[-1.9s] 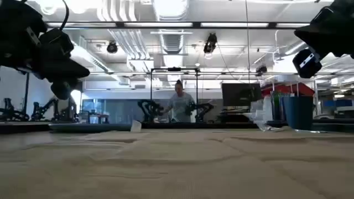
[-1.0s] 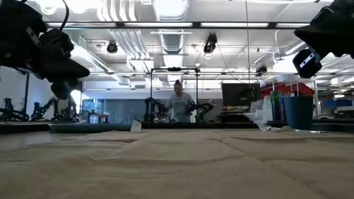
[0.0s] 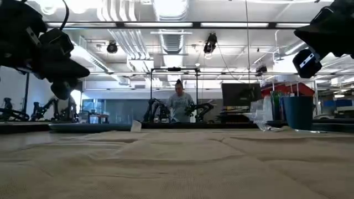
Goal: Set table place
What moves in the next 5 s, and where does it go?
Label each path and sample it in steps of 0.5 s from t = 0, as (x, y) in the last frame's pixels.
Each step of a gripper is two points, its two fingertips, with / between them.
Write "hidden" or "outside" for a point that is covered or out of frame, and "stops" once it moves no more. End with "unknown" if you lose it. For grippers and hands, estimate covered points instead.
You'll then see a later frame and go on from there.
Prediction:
left gripper: (90, 72)/(87, 75) (90, 72)/(87, 75) (91, 73)/(89, 76) (94, 72)/(92, 75) (99, 52)/(97, 54) outside outside (144, 40)/(142, 39) (132, 78)/(130, 77) (132, 101)/(129, 100) (135, 108)/(133, 106)
right gripper: (294, 32)/(296, 34) (294, 32)/(296, 34) (292, 32)/(294, 35) (291, 32)/(293, 35) (276, 47)/(277, 50) outside outside outside (273, 35)/(276, 36) (280, 77)/(284, 78) (283, 97)/(286, 98)

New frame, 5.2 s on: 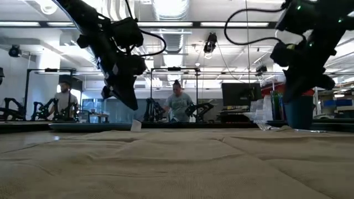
left gripper: (136, 109)/(134, 108) (135, 109)/(133, 108) (126, 114)/(124, 112) (116, 127)/(114, 125) (119, 131)/(117, 129) (116, 131)/(117, 129) (110, 131)/(116, 129) (103, 132)/(116, 129) (118, 131)/(117, 130) (121, 123)/(122, 122) (120, 110)/(122, 109)
right gripper: (283, 101)/(287, 102) (283, 112)/(286, 117) (276, 116)/(285, 120) (273, 115)/(284, 120) (271, 113)/(283, 120) (271, 113)/(283, 120) (271, 113)/(283, 120) (271, 113)/(283, 120) (271, 113)/(283, 120) (271, 113)/(283, 120) (276, 122)/(291, 126)

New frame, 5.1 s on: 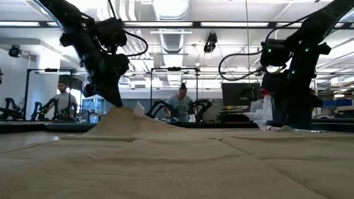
tan cloth placemat: (180, 160) (180, 160) (180, 159) (183, 156) (186, 149) (187, 141) (188, 137) (189, 131) (190, 124) (189, 119) (187, 114)
left gripper: (120, 107)/(122, 106) (119, 109)/(121, 108) (119, 109)/(121, 108) (115, 105)/(117, 104) (109, 89)/(111, 88) (111, 68)/(115, 66) (111, 60)/(114, 59) (105, 51)/(109, 49) (99, 39)/(103, 38) (86, 27)/(91, 25) (68, 10)/(74, 9)
right gripper: (277, 123)/(293, 127) (280, 127)/(296, 129) (284, 122)/(291, 123) (284, 105)/(287, 105) (282, 87)/(285, 87) (283, 70)/(287, 71) (288, 58)/(292, 58) (294, 44)/(298, 45) (301, 31)/(305, 32) (312, 18)/(317, 20) outside

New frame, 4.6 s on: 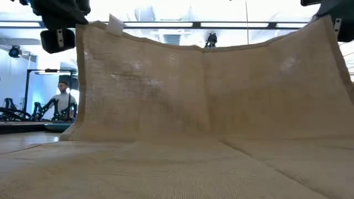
tan cloth placemat: (189, 118) (186, 113) (180, 112) (174, 118) (173, 120) (167, 127) (164, 126) (165, 125) (165, 123) (168, 117) (170, 112)
left gripper: (84, 24)/(88, 23) (64, 7)/(70, 5) outside outside outside outside outside outside outside outside outside

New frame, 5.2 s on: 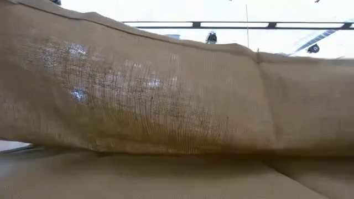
tan cloth placemat: (169, 112) (167, 111) (173, 115) (185, 123) (188, 123) (189, 120) (189, 128) (188, 144) (184, 153) (183, 153) (182, 160)
left gripper: outside outside outside (100, 45)/(104, 43) (92, 33)/(97, 31) (82, 19)/(87, 17) (92, 34)/(96, 32) (113, 70)/(117, 68) (133, 93)/(136, 91) (137, 94)/(139, 92) (132, 93)/(137, 91)
right gripper: outside outside outside (327, 39)/(332, 40) (332, 29)/(337, 29) (337, 16)/(343, 16) (326, 30)/(331, 30) (304, 61)/(309, 62) (290, 86)/(294, 87) (290, 93)/(294, 94) (289, 92)/(299, 95)

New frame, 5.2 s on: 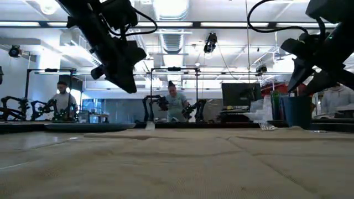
left gripper: (131, 93)/(136, 91) (108, 98)/(134, 96) (85, 103)/(132, 101) (68, 119)/(110, 117) (70, 139)/(75, 138) (102, 116)/(104, 114) (96, 124)/(99, 123) (90, 132)/(94, 131) (91, 132)/(95, 132) (101, 120)/(105, 119) (110, 111)/(113, 109)
right gripper: (288, 92)/(303, 95) (293, 104)/(304, 107) (298, 116)/(305, 119) (306, 127)/(311, 129) (320, 129)/(326, 131) (338, 117)/(344, 120) (341, 121)/(347, 123) (345, 125)/(351, 127) (337, 126)/(342, 127) (311, 123)/(316, 124) (290, 120)/(295, 122)

